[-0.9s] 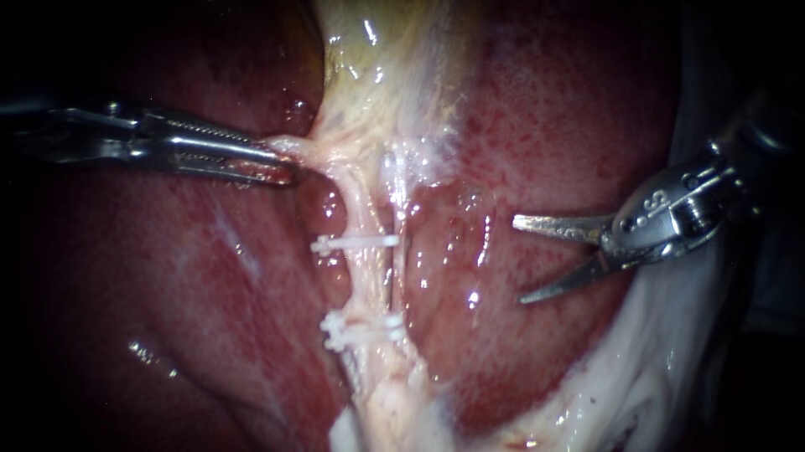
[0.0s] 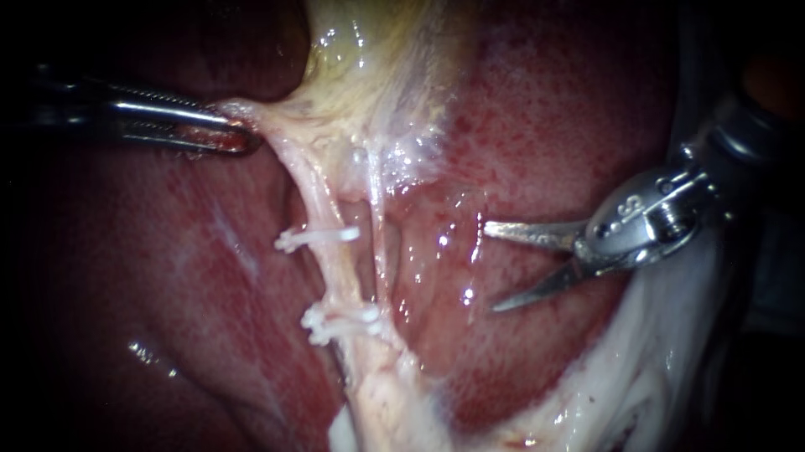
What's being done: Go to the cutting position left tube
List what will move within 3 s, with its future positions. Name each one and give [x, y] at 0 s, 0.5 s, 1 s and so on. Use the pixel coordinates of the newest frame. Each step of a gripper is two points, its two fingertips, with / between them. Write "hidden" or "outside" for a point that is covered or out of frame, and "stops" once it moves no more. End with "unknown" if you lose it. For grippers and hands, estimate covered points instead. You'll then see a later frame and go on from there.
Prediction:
pale tube with white clips: [337, 261] [337, 261] [337, 261] [336, 262] [334, 262] [316, 267] [304, 276]
right gripper: [484, 229]/[492, 309] [415, 247]/[413, 317] [362, 257]/[355, 320] [334, 255]/[326, 314] [303, 253]/[295, 308] [259, 260]/[259, 317] [237, 276]/[239, 336]

